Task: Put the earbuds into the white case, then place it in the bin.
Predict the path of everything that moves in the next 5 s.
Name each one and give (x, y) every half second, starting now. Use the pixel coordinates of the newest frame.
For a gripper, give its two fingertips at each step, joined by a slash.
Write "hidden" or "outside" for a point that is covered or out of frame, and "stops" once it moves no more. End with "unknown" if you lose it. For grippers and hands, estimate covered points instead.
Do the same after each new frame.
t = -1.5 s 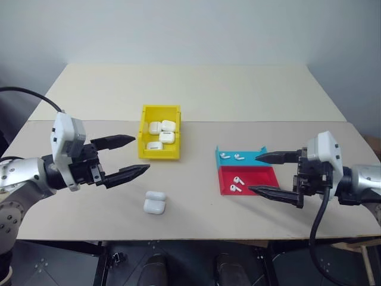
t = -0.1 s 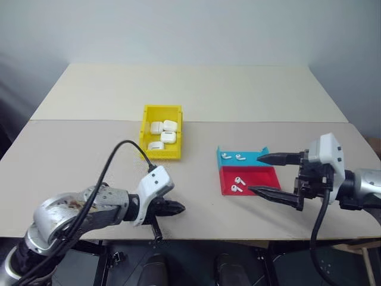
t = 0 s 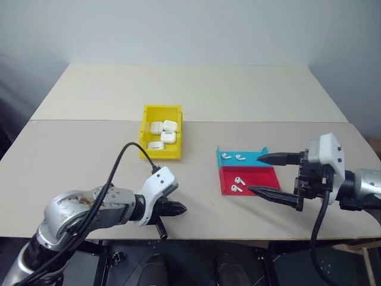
white charging case: hidden hidden (143, 189) (143, 189) (143, 189) (143, 189) (143, 189) (143, 189) (143, 189) (144, 188) (133, 186)
left gripper: (186, 207)/(187, 210) (168, 204)/(170, 207) (151, 201)/(153, 204) (128, 210)/(130, 216) (111, 176)/(115, 203) (133, 180)/(140, 203) (135, 181)/(141, 206) (140, 181)/(146, 205) (145, 180)/(152, 204) (143, 181)/(148, 202) (130, 179)/(136, 199)
right gripper: (257, 159)/(248, 188) (256, 161)/(247, 190) (255, 163)/(247, 191) (256, 164)/(247, 194) (252, 157)/(244, 187) (252, 157)/(242, 185) (251, 159)/(240, 187) (250, 160)/(238, 188) (249, 161)/(236, 189) (248, 162)/(235, 190) (248, 164)/(236, 193)

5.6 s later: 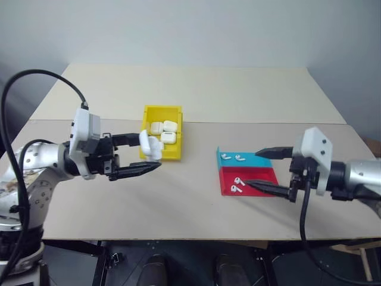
white charging case: (151, 146) (177, 161) (179, 166) (182, 172) (181, 173) (181, 172) (184, 165) (195, 137) (204, 129) (208, 128) (210, 129)
white earbud: (238, 181) (238, 181) (238, 181) (238, 180) (237, 179) hidden (241, 163) (238, 111) (212, 105) (212, 112) (215, 116)
left gripper: (150, 138)/(162, 164) (179, 147)/(186, 184) (183, 152)/(187, 188) (187, 158)/(190, 194) (186, 158)/(189, 195) (185, 158)/(189, 194) (188, 152)/(192, 186) (196, 129)/(206, 158) (204, 122)/(215, 151) (208, 121)/(220, 151) (210, 123)/(222, 153)
right gripper: (255, 154)/(243, 182) (247, 163)/(244, 181) (241, 171)/(237, 182) (239, 174)/(235, 184) (237, 176)/(234, 183) (237, 177)/(235, 181) (240, 160)/(237, 165) (234, 109)/(231, 114) (209, 102)/(205, 109) (209, 108)/(205, 116) (214, 108)/(208, 121)

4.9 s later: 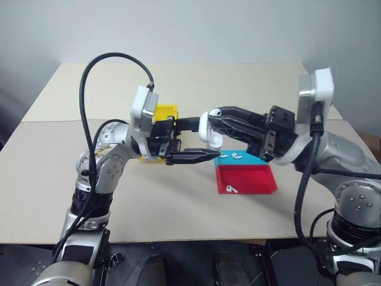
white charging case: (211, 130) (209, 128) (206, 128) (196, 128) (193, 130) (194, 131) (193, 131) (192, 131) stops
white earbud: (215, 114) (215, 122) (211, 123) (201, 124) (198, 125) (198, 126) (197, 125) stops
left gripper: (210, 123)/(221, 154) (209, 121)/(222, 151) (205, 121)/(218, 150) (196, 122)/(208, 150) (193, 124)/(206, 151) (193, 125)/(206, 152) (192, 124)/(206, 152) (191, 125)/(205, 152) stops
right gripper: (212, 110)/(208, 119) (220, 102)/(208, 127) (230, 102)/(218, 128) (247, 117)/(241, 132) (237, 141)/(237, 151) (234, 148)/(236, 158) (230, 147)/(233, 158) (228, 147)/(229, 158) (228, 150)/(228, 157) (227, 147)/(228, 158) (226, 142)/(228, 161)

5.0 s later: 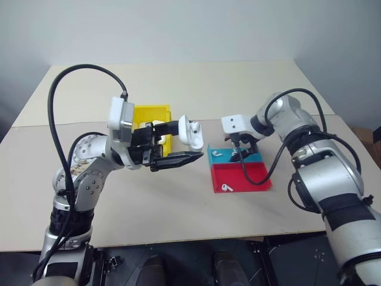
white charging case: (190, 133) (190, 132) (188, 131) (187, 128) (187, 126) (194, 127) (198, 127) (199, 128) (198, 127) (202, 129) (202, 131)
white earbud: (195, 127) (194, 126) (193, 125) (192, 123) (191, 121) (199, 123) (203, 122) (204, 123) (204, 122) (207, 124) (207, 127)
white earbud: (217, 154) (217, 154) (221, 149) (226, 142) (232, 139) (235, 122) (210, 119) (206, 131) (203, 133) (207, 135) (207, 137)
left gripper: (190, 126)/(204, 154) (189, 126)/(202, 154) (187, 124)/(201, 152) (186, 122)/(201, 150) (186, 120)/(200, 148) (192, 122)/(206, 150) (196, 122)/(210, 149) (198, 123)/(211, 150) (197, 122)/(210, 148) (201, 123)/(212, 149) (202, 126)/(211, 151)
right gripper: (226, 142)/(229, 161) (217, 145)/(218, 156) (220, 143)/(220, 152) (225, 137)/(224, 145) (232, 136)/(230, 142) (233, 119)/(230, 126) (208, 115)/(204, 125) (203, 124)/(199, 138) (216, 127)/(208, 154) (211, 100)/(209, 110) (181, 110)/(181, 115)

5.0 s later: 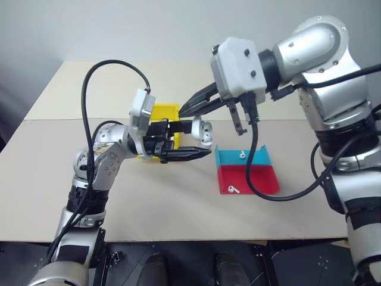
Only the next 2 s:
white charging case: (202, 132) (204, 128) (168, 95) (168, 125) (167, 143)
left gripper: (202, 126)/(211, 151) (202, 119)/(211, 145) (164, 92)/(181, 104) (156, 101)/(175, 114) (146, 106)/(167, 122)
right gripper: (179, 112)/(179, 116) (197, 99)/(196, 102) (231, 135)/(230, 138) (230, 135)/(230, 138) (233, 138)/(233, 140)

